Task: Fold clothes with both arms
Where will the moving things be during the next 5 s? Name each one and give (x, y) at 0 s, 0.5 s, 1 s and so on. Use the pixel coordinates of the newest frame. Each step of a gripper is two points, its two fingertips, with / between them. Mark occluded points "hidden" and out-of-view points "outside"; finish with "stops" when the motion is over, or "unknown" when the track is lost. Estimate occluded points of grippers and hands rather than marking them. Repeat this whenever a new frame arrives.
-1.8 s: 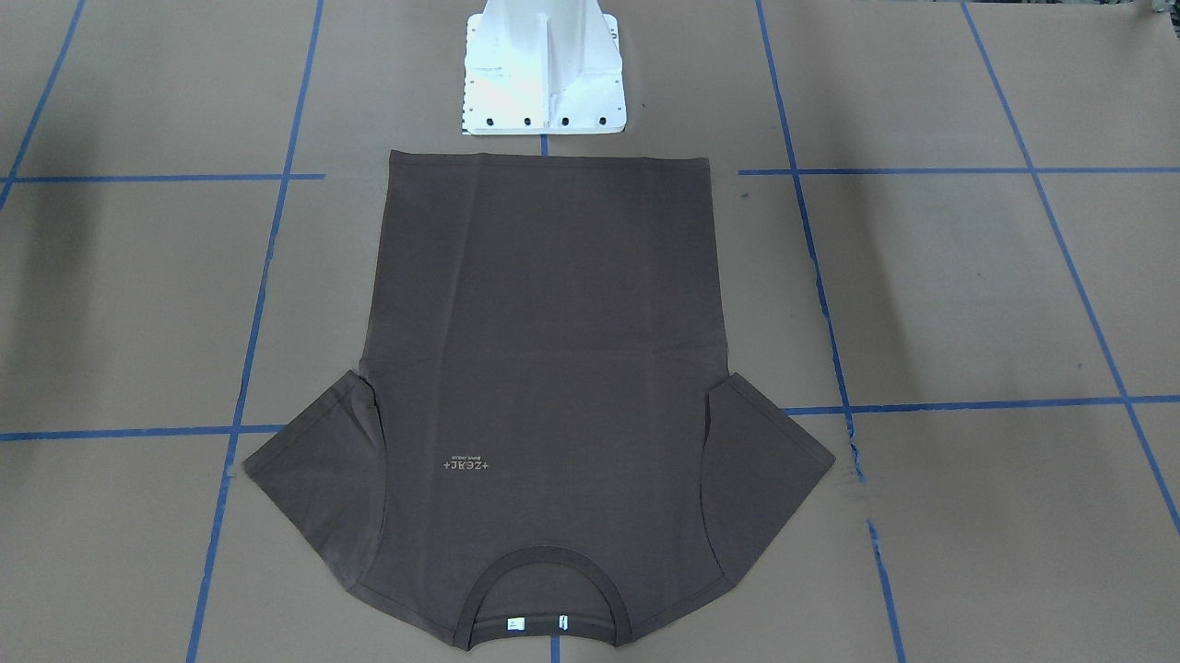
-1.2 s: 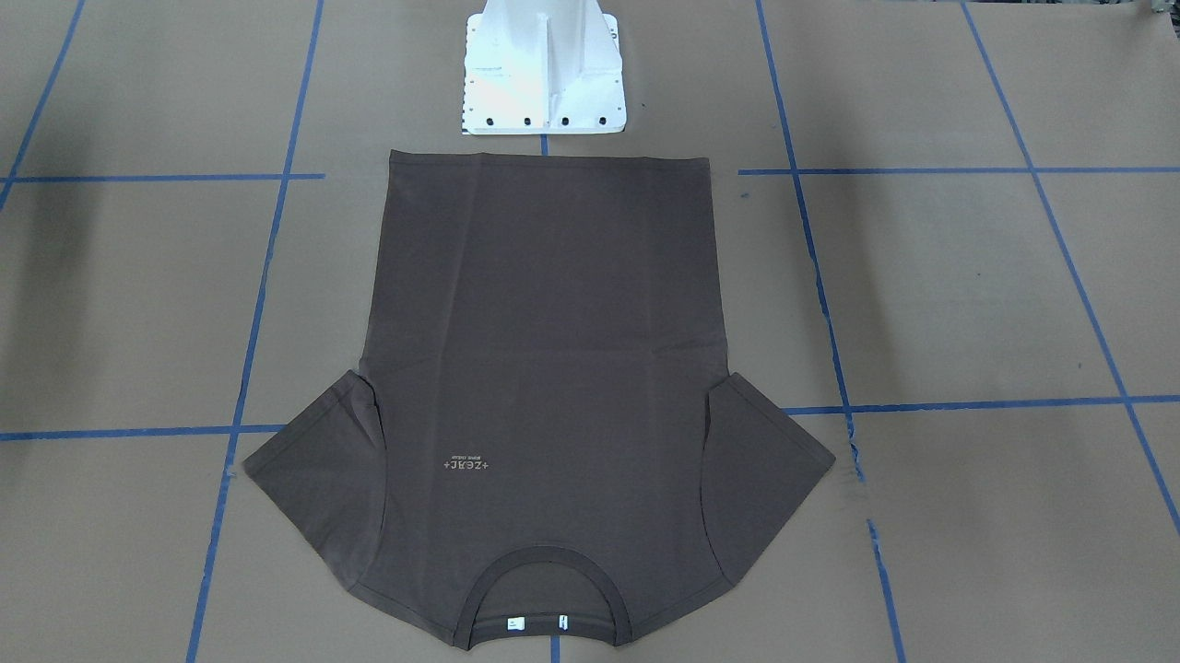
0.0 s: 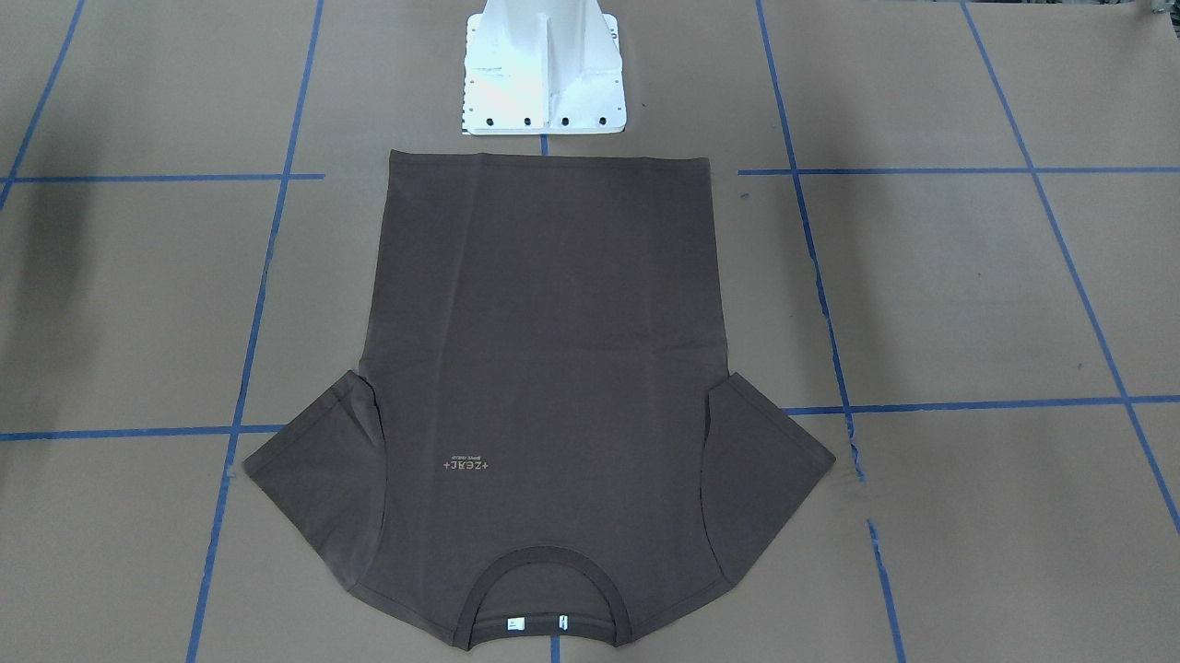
robot's left gripper: outside outside outside outside outside outside outside outside outside outside outside/(1121, 259)
robot's right gripper: outside (122, 389)/(49, 396) (278, 477)/(215, 476) (285, 496)/(234, 493) (273, 479)/(224, 475) (267, 475)/(235, 473) (258, 473)/(257, 473) (335, 471)/(334, 471) (393, 497)/(392, 497) (434, 501)/(414, 495) (439, 471)/(376, 458)

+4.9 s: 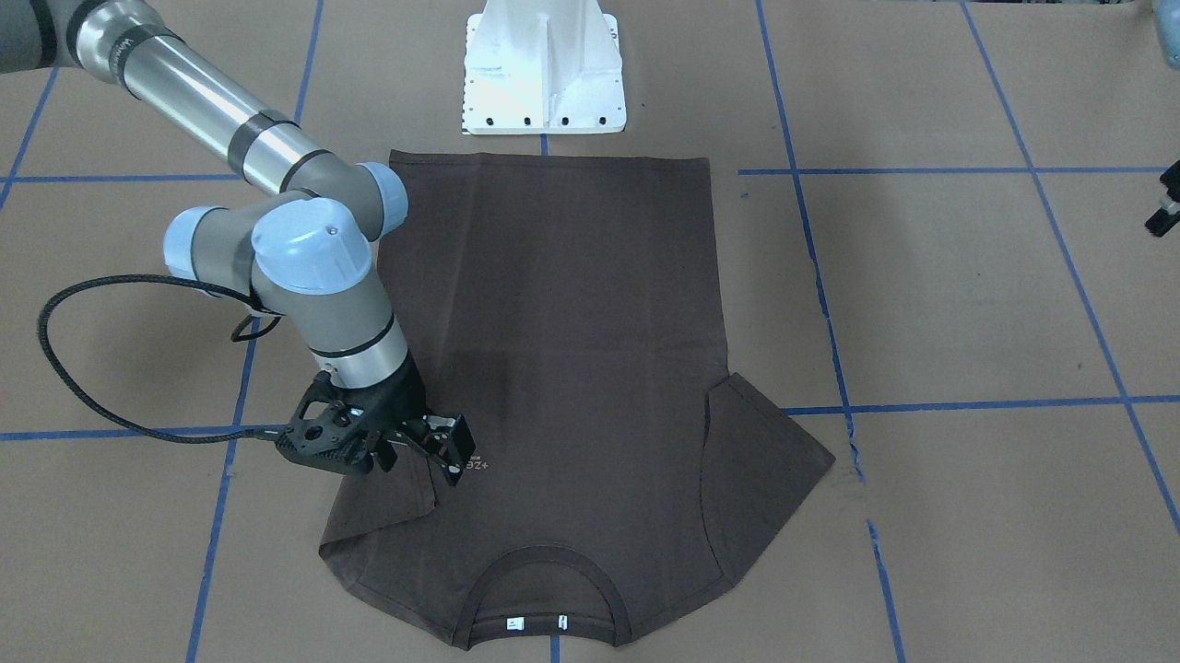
robot's left gripper: outside/(1143, 244) (989, 379)/(925, 375) (894, 440)/(834, 446) (840, 461)/(789, 469) (846, 466)/(800, 474) (844, 467)/(805, 474) (842, 468)/(810, 474) (826, 471)/(820, 473) (782, 469)/(780, 469) (701, 455)/(699, 455) (679, 469)/(678, 469)
robot's right gripper: (447, 477)/(388, 465) (342, 411)/(279, 401) (295, 381)/(234, 373) stops

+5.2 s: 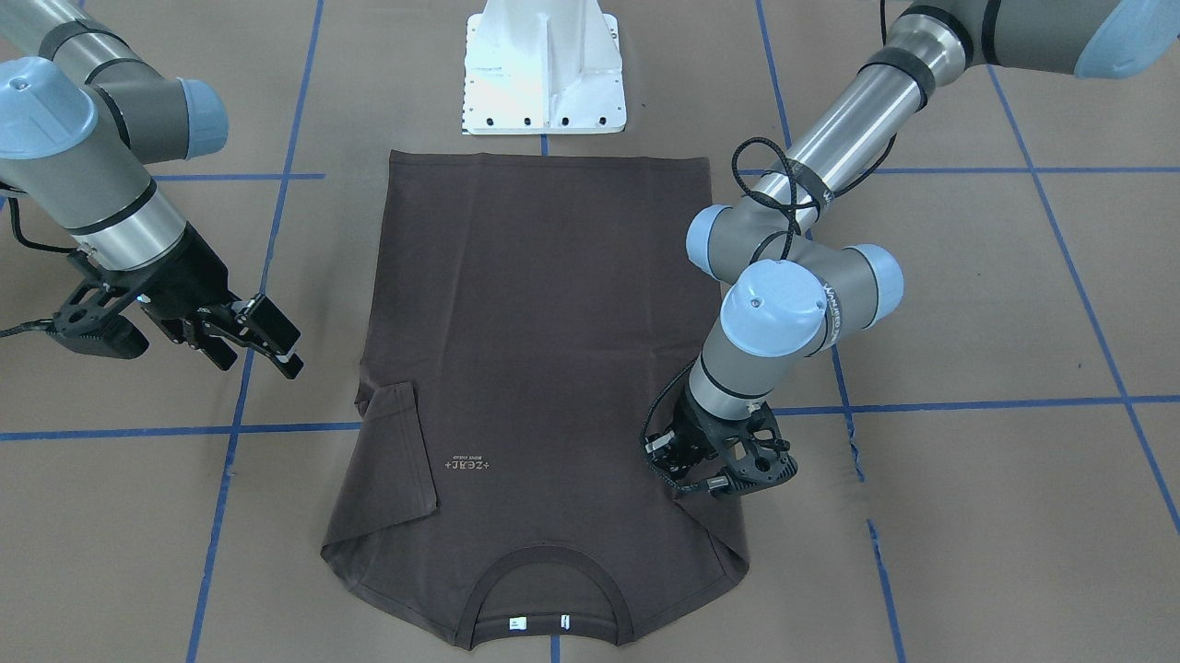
robot's left gripper: (676, 476)/(675, 477) (676, 444)/(646, 449) (698, 364)/(656, 364) (705, 343)/(664, 343) (715, 343)/(673, 344) (716, 343)/(673, 343) (716, 342)/(672, 342) (716, 342)/(673, 342) (722, 341)/(679, 342) (722, 338)/(678, 338) (721, 301)/(681, 303)
robot's right gripper: (295, 374)/(235, 366) (327, 356)/(268, 348) (393, 250)/(339, 238) (439, 182)/(394, 166) (432, 168)/(397, 152) (420, 173)/(389, 156) (407, 174)/(382, 158) (407, 170)/(384, 157) (409, 167)/(388, 154) (404, 160)/(403, 159) (407, 155)/(406, 155)

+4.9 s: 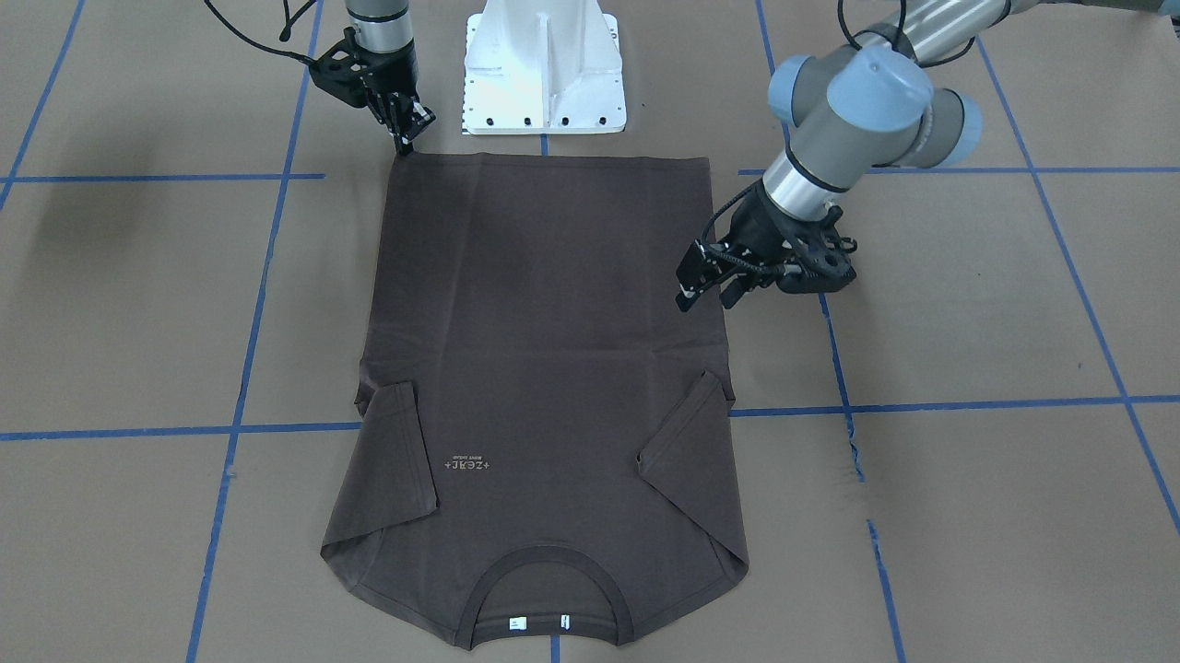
dark brown T-shirt: (546, 403) (546, 403) (546, 403) (546, 403) (546, 403) (546, 403) (546, 403) (546, 403) (546, 403) (549, 396) (557, 381)
robot's left gripper: (723, 310)/(682, 312) (721, 229)/(686, 234) (722, 181)/(689, 190) (720, 165)/(689, 175) (718, 165)/(689, 174) (715, 165)/(690, 173) (713, 164)/(689, 171) (710, 164)/(689, 171) (694, 163)/(694, 164) (684, 100)/(683, 101) (672, 98)/(672, 99)
robot's right gripper: (407, 156)/(406, 155) (406, 156)/(405, 156) (405, 157)/(404, 157) (403, 157)/(402, 157) (401, 159)/(400, 158) (402, 159)/(401, 158) (401, 159)/(401, 159) (402, 159)/(401, 159) (403, 158)/(402, 157) (400, 126)/(400, 125) (387, 145)/(386, 145)

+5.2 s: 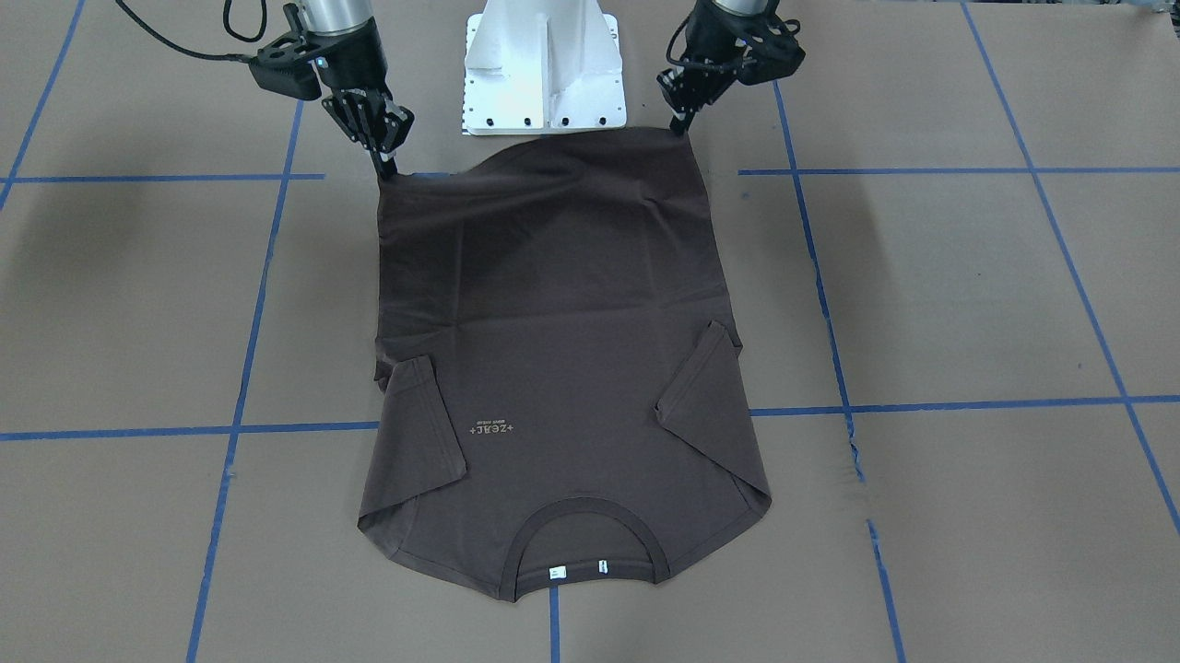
dark brown T-shirt: (560, 374) (564, 422) (565, 433) (565, 441) (563, 452) (560, 462) stops
robot's left gripper: (676, 133)/(675, 133) (731, 282)/(731, 282) (770, 400)/(769, 400) (775, 462)/(774, 463) (772, 472)/(771, 472) (774, 476)/(773, 477) (782, 483)/(776, 486) (782, 470)/(759, 478) (782, 447)/(759, 454) (773, 442)/(751, 449) (772, 442)/(750, 449)
robot's right gripper: (390, 177)/(389, 177) (373, 314)/(372, 314) (376, 463)/(375, 462) (367, 525)/(365, 525) (357, 540)/(356, 539) (344, 550)/(343, 549) (348, 549)/(347, 548) (381, 534)/(366, 525) (389, 425)/(352, 403) (382, 383)/(345, 360) (383, 370)/(359, 356)

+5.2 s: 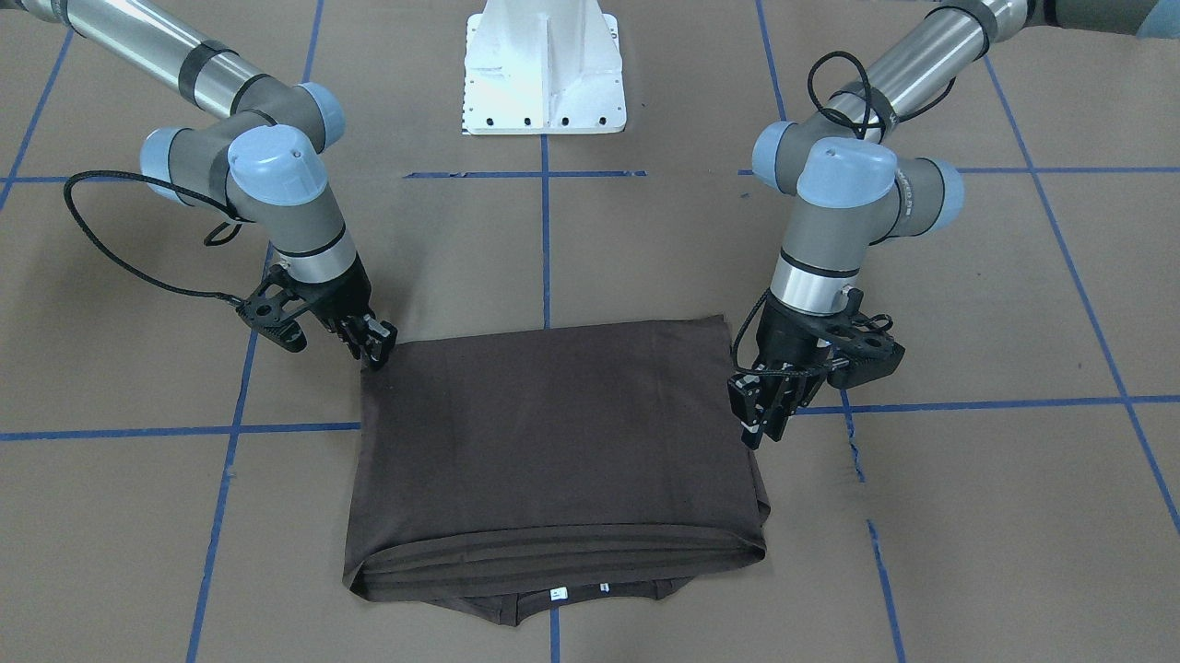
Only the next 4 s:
dark brown T-shirt: (560, 464) (521, 395) (481, 326) (452, 274) stops
robot's left gripper: (772, 442)/(751, 450) (770, 442)/(750, 450) (737, 414)/(716, 419) (714, 374)/(694, 376) (676, 292)/(657, 295) (663, 256)/(632, 265) (665, 249)/(634, 260) (654, 252)/(629, 262) (651, 262)/(636, 268)
robot's right gripper: (378, 362)/(373, 359) (387, 326)/(386, 326) (372, 152)/(371, 151) (386, 89)/(373, 86) (409, 129)/(358, 122) (410, 172)/(358, 165) (426, 183)/(373, 176) (426, 187)/(373, 179) (421, 192)/(369, 183)

